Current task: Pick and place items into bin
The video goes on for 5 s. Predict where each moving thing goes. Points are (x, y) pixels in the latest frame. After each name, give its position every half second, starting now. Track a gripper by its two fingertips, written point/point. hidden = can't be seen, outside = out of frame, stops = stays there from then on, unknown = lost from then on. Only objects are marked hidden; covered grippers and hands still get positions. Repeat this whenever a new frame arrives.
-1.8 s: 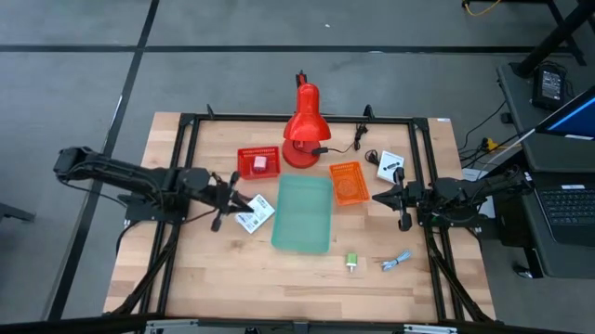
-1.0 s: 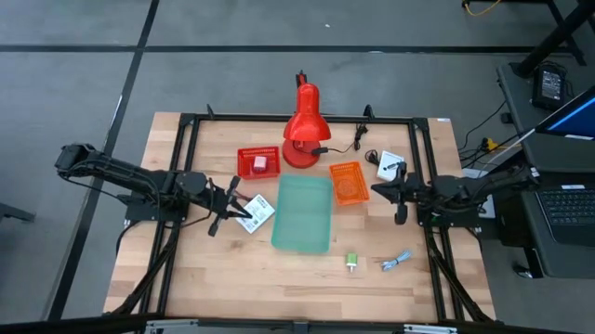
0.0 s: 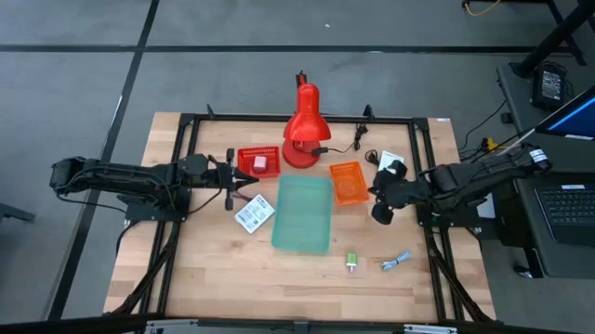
robot's right gripper: (370, 191)/(370, 191) (387, 194)/(387, 194) (388, 195)/(388, 195) (384, 200)/(389, 191) (383, 199)/(390, 188) (382, 198)/(387, 189) (379, 194)/(385, 184) (380, 189)/(386, 179) (382, 189)/(387, 180) (381, 184)/(386, 175) (382, 184)/(387, 175)

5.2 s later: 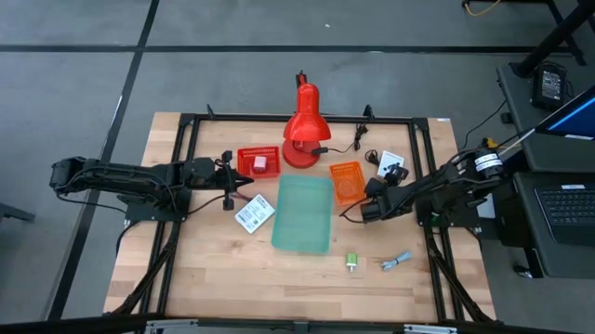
white box with product picture: (390, 167) (390, 167) (391, 166) (392, 165) (392, 162) (391, 160) (382, 164) (364, 171) (342, 181) (316, 204) (304, 206)
robot's right gripper: (382, 184)/(387, 175) (383, 181)/(388, 174) (385, 179)/(390, 172) (388, 175)/(389, 174) (390, 172)/(391, 171) (390, 170)/(391, 169) (382, 175)/(382, 175) (366, 183)/(366, 182) (345, 195)/(345, 194) (323, 216)/(323, 215) (311, 216)/(311, 215)

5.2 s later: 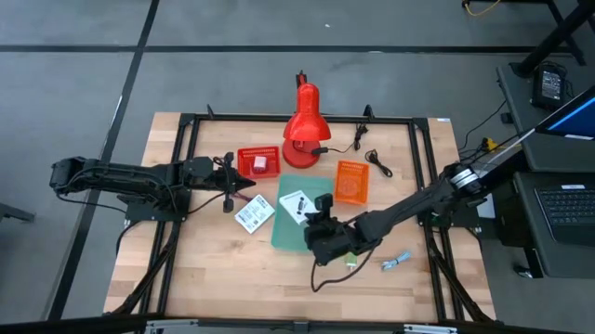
robot's right gripper: (306, 217)/(306, 216) (309, 219)/(309, 218) (310, 212)/(310, 207) (309, 213)/(310, 207) (312, 212)/(313, 202) (325, 217)/(326, 215) (347, 233)/(347, 233) (368, 227)/(368, 227) (383, 243)/(383, 243) (392, 265)/(392, 265) (392, 270)/(393, 268)

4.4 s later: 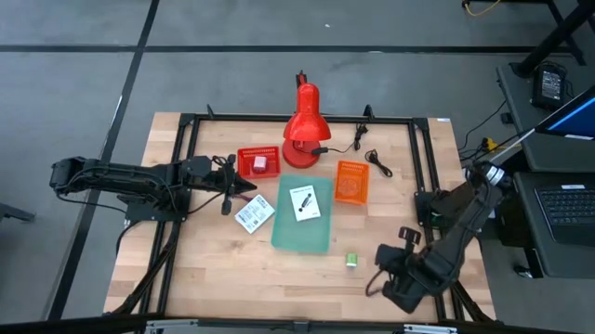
light blue bundled cable: hidden hidden hidden hidden hidden hidden hidden hidden hidden (379, 241) (368, 228)
robot's right gripper: (390, 262)/(390, 262) (393, 266)/(393, 265) (395, 276)/(397, 266) (398, 272)/(400, 259) (396, 269)/(398, 256) (392, 269)/(394, 257) (392, 270)/(393, 258) (392, 269)/(392, 263) (388, 263)/(388, 263) (375, 241)/(375, 241) (363, 229)/(363, 229)

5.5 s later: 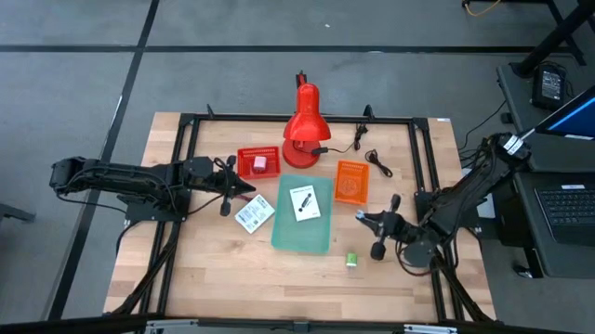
light blue bundled cable: (363, 216) (360, 208) (361, 189) (357, 176) (354, 166) hidden hidden hidden hidden hidden hidden
robot's right gripper: (357, 215)/(357, 215) (356, 208)/(356, 208) (357, 187)/(357, 187) (354, 171)/(354, 171) (354, 163)/(354, 163) (352, 166)/(352, 166) (348, 173)/(348, 173) (349, 175)/(349, 175) (349, 175)/(351, 174) (347, 176)/(349, 174) (336, 177)/(336, 177)

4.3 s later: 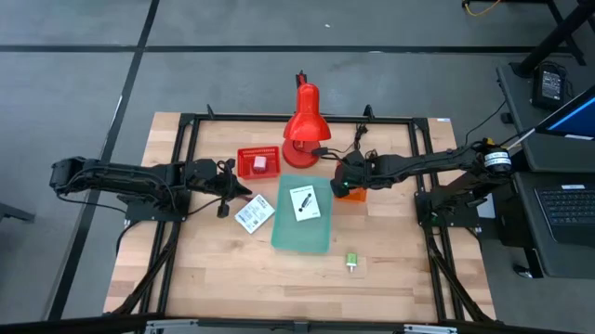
robot's left gripper: (252, 193)/(252, 194) (252, 193)/(252, 193) (252, 193)/(252, 193) (252, 194)/(251, 200) (243, 192)/(243, 204) (237, 194)/(240, 203) (237, 202)/(240, 209) (234, 204)/(237, 210) (233, 205)/(238, 210) (235, 208)/(240, 213) (238, 211)/(242, 216)
robot's right gripper: (348, 176)/(352, 174) (338, 176)/(338, 176) (334, 184)/(334, 184) (330, 192)/(330, 192) (331, 188)/(331, 188) (334, 194)/(334, 194) (334, 199)/(334, 199) stops

